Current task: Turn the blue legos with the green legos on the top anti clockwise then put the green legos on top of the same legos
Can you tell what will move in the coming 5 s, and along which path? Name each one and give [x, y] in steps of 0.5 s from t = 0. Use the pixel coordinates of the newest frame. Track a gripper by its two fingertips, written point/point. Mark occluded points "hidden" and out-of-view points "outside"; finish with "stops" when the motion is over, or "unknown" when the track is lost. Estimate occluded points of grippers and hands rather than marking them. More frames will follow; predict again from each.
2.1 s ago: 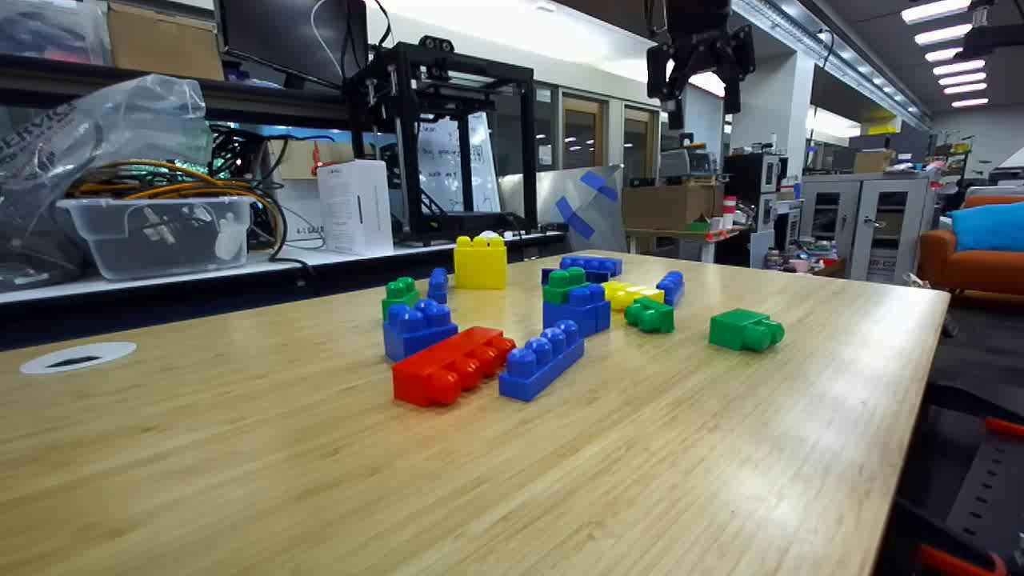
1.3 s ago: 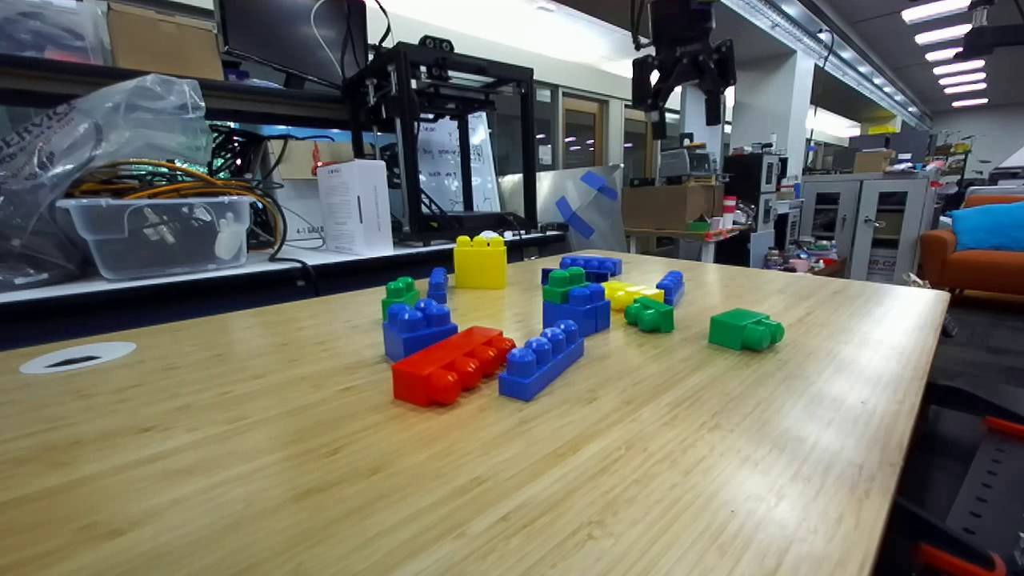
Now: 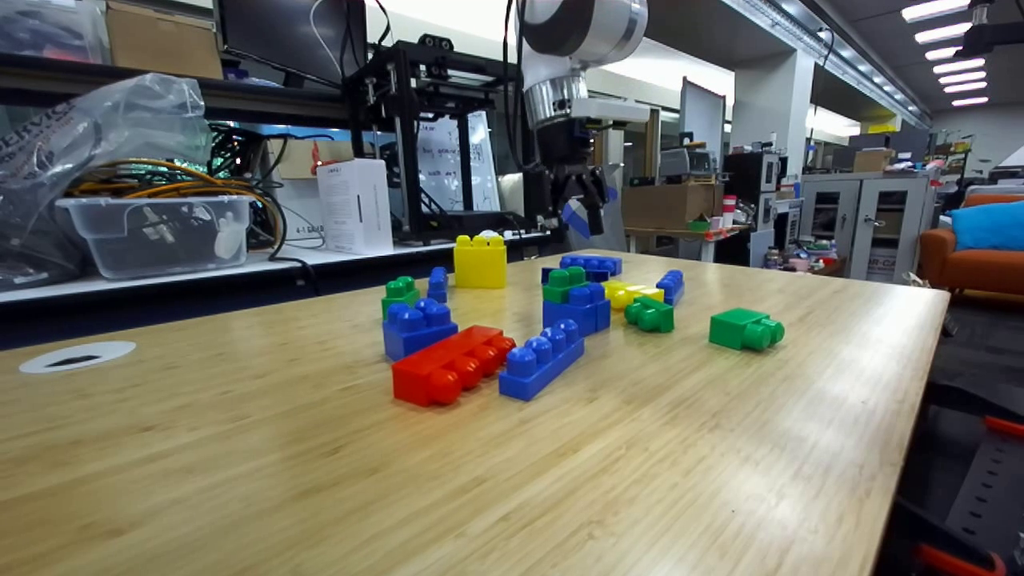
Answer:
blue lego block with green top: [574, 304] [574, 304] [574, 304] [575, 304] [577, 304] [580, 301] [563, 290] [542, 278] [552, 284] [562, 292] [562, 294]
gripper: [596, 236]/[562, 244] [588, 242]/[549, 251] [581, 252]/[544, 260] [578, 262]/[542, 267] [592, 287]/[553, 295] [590, 302]/[561, 310] [566, 287]/[548, 298] [528, 275]/[524, 281] [542, 286]/[558, 291] [542, 299]/[568, 304] [536, 297]/[575, 302]

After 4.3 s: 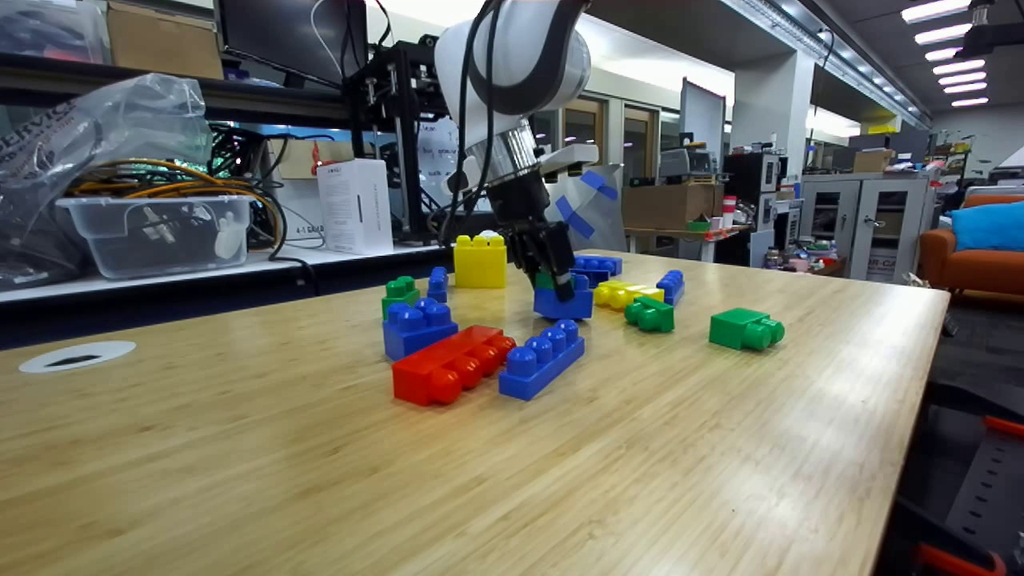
gripper: [544, 296]/[567, 300] [541, 300]/[570, 304] [529, 268]/[566, 275] [554, 178]/[583, 184] [618, 170]/[640, 167] [651, 209]/[674, 204] [652, 242]/[681, 244] [635, 261]/[668, 271] [625, 278]/[660, 289] [620, 291]/[654, 302] [624, 295]/[658, 305]

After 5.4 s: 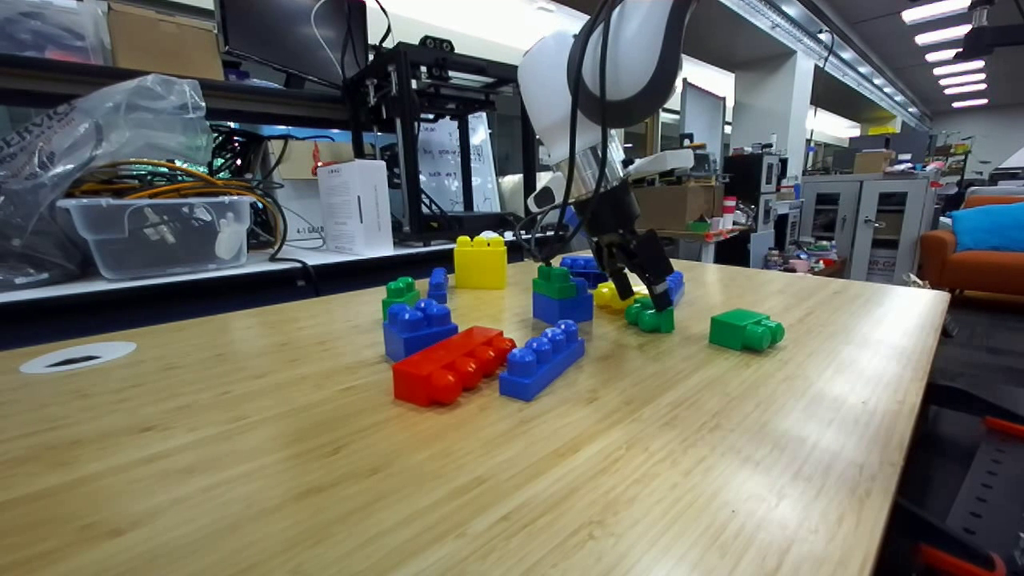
small green lego block: [650, 315] [650, 315] [650, 316] [656, 318] [662, 321] [663, 323] [643, 228] [625, 165] [609, 170] [603, 192] [610, 206]
gripper: [629, 298]/[663, 308] [633, 300]/[670, 307] [635, 300]/[672, 307] [636, 302]/[674, 309] [646, 315]/[678, 324] [652, 320]/[679, 331] [631, 227]/[649, 237] [614, 161]/[636, 163] [593, 170]/[619, 164] [591, 199]/[619, 191] [596, 214]/[626, 205]

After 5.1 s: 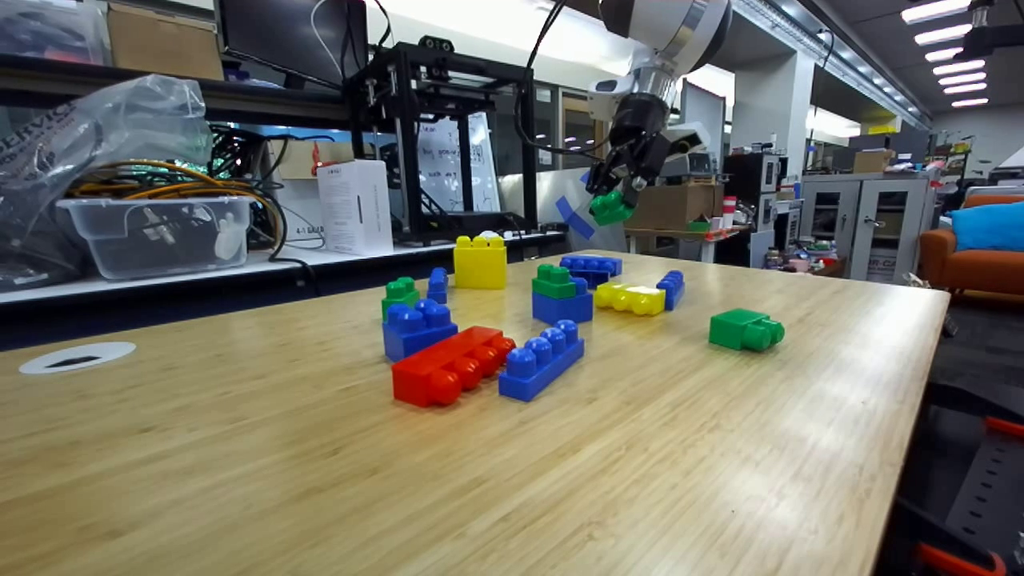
small green lego block: [611, 208] [609, 208] [597, 209] [589, 212] [585, 220] [582, 233] [580, 244] [576, 250] [571, 253] [567, 257] [565, 259]
gripper: [597, 215]/[627, 206] [598, 216]/[627, 206] [588, 215]/[618, 206] [574, 220]/[604, 213] [569, 222]/[597, 218] [568, 238]/[598, 234] [565, 251]/[596, 248] [560, 252]/[591, 252] [556, 255]/[587, 257] stops

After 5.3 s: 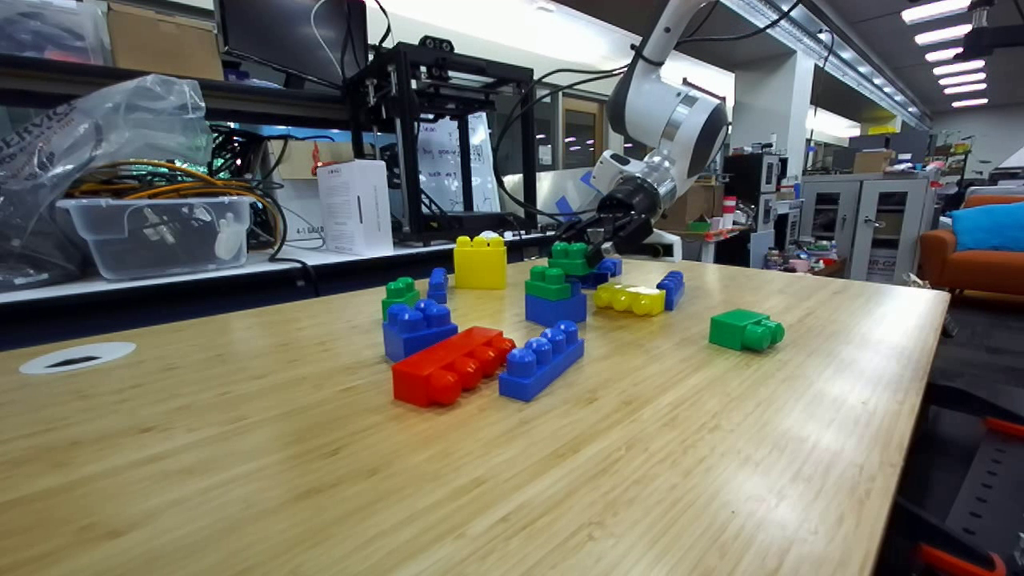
gripper: [553, 261]/[588, 264] [550, 260]/[584, 263] [547, 260]/[581, 264] [544, 267]/[578, 271] [542, 265]/[575, 269] [544, 276]/[577, 280] [543, 277]/[577, 281] [543, 277]/[578, 281] [543, 274]/[588, 279] [542, 212]/[587, 215] [521, 152]/[549, 150]

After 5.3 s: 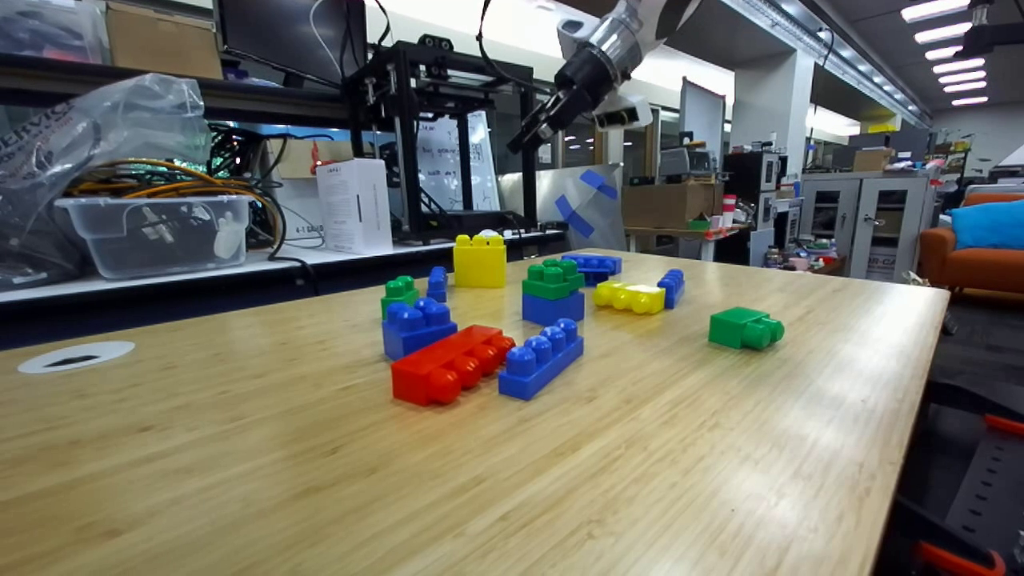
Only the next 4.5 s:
gripper: [512, 153]/[528, 152] [516, 168]/[521, 167] [514, 166]/[511, 161] [547, 201]/[540, 200] [539, 200]/[532, 194] [532, 192]/[527, 186] [539, 223]/[537, 222] [544, 238]/[544, 238] [552, 247]/[552, 247] [561, 260]/[561, 260]

